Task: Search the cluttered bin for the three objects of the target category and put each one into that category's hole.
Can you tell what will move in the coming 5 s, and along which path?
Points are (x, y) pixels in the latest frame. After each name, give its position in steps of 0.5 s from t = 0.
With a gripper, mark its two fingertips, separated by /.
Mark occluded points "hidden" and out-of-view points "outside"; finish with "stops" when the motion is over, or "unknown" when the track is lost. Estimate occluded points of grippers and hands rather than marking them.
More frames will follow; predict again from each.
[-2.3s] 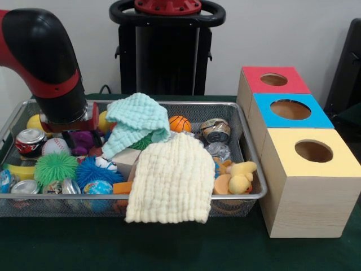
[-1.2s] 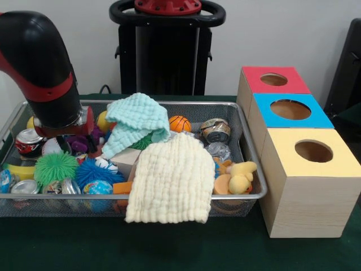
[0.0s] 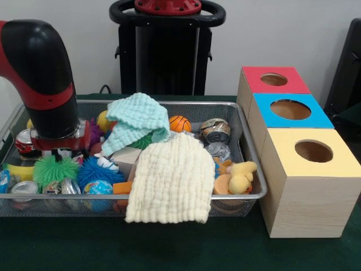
gripper: (83, 166)/(63, 168) (85, 170)/(65, 171) (86, 168)/(66, 169) (87, 166)/(66, 167) (85, 164)/(64, 165) (85, 164)/(65, 165) (86, 165)/(66, 165) (88, 166)/(68, 166) (88, 167)/(68, 166) (85, 166)/(72, 166) (82, 165)/(82, 165)

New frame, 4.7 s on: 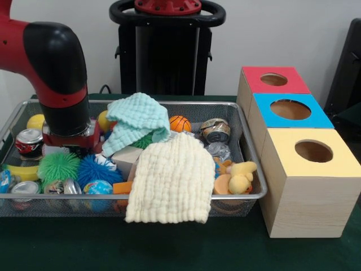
crumpled multicolored wrapper: hidden hidden hidden (82, 157) (82, 153) (84, 147) (86, 140) (89, 134) (91, 129) (91, 124) (95, 114)
light green spiky ball: (59, 171) (60, 170) (61, 169) (62, 168) (62, 166) (64, 165) (66, 164) (69, 162) (71, 161) (74, 158) (80, 152)
gripper: (80, 165)/(80, 165) (82, 164)/(82, 164) (83, 163)/(83, 163) (85, 155)/(85, 155) (84, 145)/(84, 145) (85, 139)/(85, 139) (87, 132)/(87, 132) (89, 125)/(89, 125) (90, 120)/(90, 120) (89, 116)/(89, 116) (97, 107)/(97, 107)

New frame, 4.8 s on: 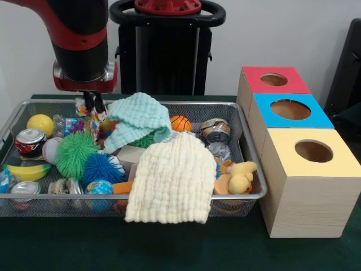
crumpled multicolored wrapper: (93, 117) (98, 109) (100, 100) (101, 85) (100, 76) (100, 70) (102, 63) (103, 59) (98, 59) (96, 57) (99, 53)
light green spiky ball: (77, 155) (83, 148) (94, 135) (100, 126) (96, 117) (95, 112) (99, 108) (104, 104) (98, 104) (94, 102) (96, 98)
gripper: (92, 111)/(92, 111) (99, 102)/(99, 102) (100, 91)/(100, 91) (99, 75)/(99, 75) (98, 66)/(98, 66) (99, 62)/(99, 62) (100, 53)/(100, 53) (102, 48)/(102, 48) (95, 48)/(95, 48) (93, 47)/(93, 47) (98, 42)/(98, 42)

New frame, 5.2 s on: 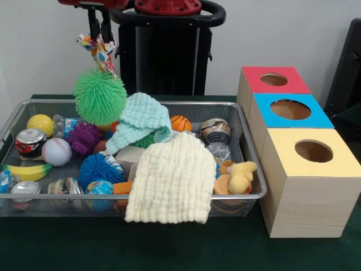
crumpled multicolored wrapper: (100, 51) (100, 51) (97, 49) (102, 62) (127, 125) (134, 139) stops
light green spiky ball: (100, 97) (102, 98) (95, 94) (94, 103) (94, 148) (43, 152) (29, 150) stops
gripper: (98, 39)/(98, 39) (98, 39)/(98, 39) (95, 38)/(95, 38) (96, 38)/(96, 38) (98, 38)/(94, 37) (109, 38)/(83, 36) (108, 38)/(83, 36) (108, 38)/(83, 36) (111, 39)/(86, 37) (114, 47)/(90, 45) (116, 57)/(92, 55)

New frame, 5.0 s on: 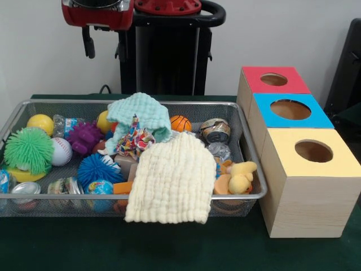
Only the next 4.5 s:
gripper: (116, 57)/(92, 55) (118, 66)/(95, 65) (120, 73)/(97, 72) (123, 84)/(101, 83) (127, 92)/(105, 91) (131, 94)/(110, 93) (132, 94)/(111, 94) (131, 106)/(110, 105) (132, 113)/(111, 113) (135, 116)/(116, 115)

